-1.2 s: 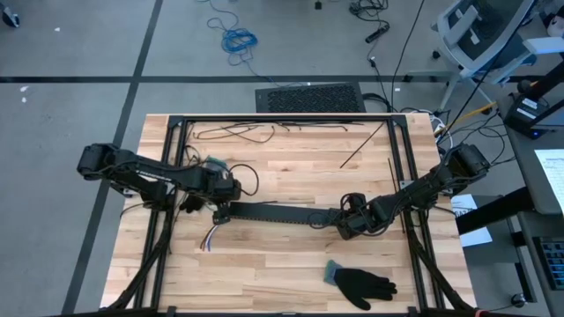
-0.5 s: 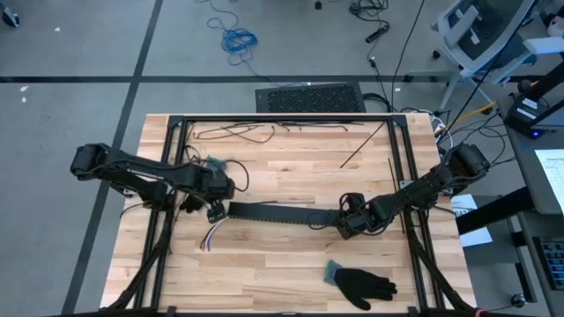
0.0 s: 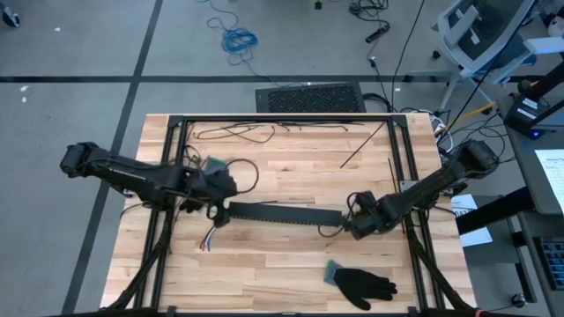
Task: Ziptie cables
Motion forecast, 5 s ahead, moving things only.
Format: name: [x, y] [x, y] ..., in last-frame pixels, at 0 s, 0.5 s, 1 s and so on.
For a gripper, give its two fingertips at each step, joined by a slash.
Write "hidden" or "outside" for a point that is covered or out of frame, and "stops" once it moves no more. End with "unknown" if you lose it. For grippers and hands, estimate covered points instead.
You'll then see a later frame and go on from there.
robot's left gripper: [233, 196]/[235, 214] [262, 141]/[260, 157] [247, 117]/[254, 131] [252, 132]/[256, 148] [232, 146]/[239, 159] [233, 169]/[235, 185] [231, 172]/[233, 186] [229, 167]/[232, 179] [228, 175]/[232, 187] stops
robot's right gripper: [361, 221]/[361, 221] [334, 170]/[334, 170] [363, 143]/[363, 143] [348, 164]/[348, 164] [348, 169]/[348, 169] [350, 167]/[350, 167] [352, 170]/[352, 170] [355, 179]/[355, 179] [349, 184]/[349, 184] stops

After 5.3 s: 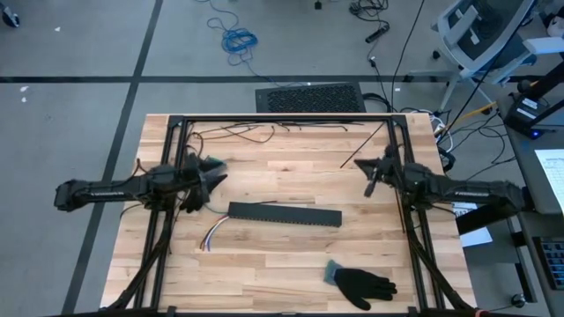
robot's left gripper: [225, 167]/[229, 178] [223, 163]/[227, 175] [222, 163]/[226, 175] [222, 162]/[226, 174] [224, 172]/[225, 188] stops

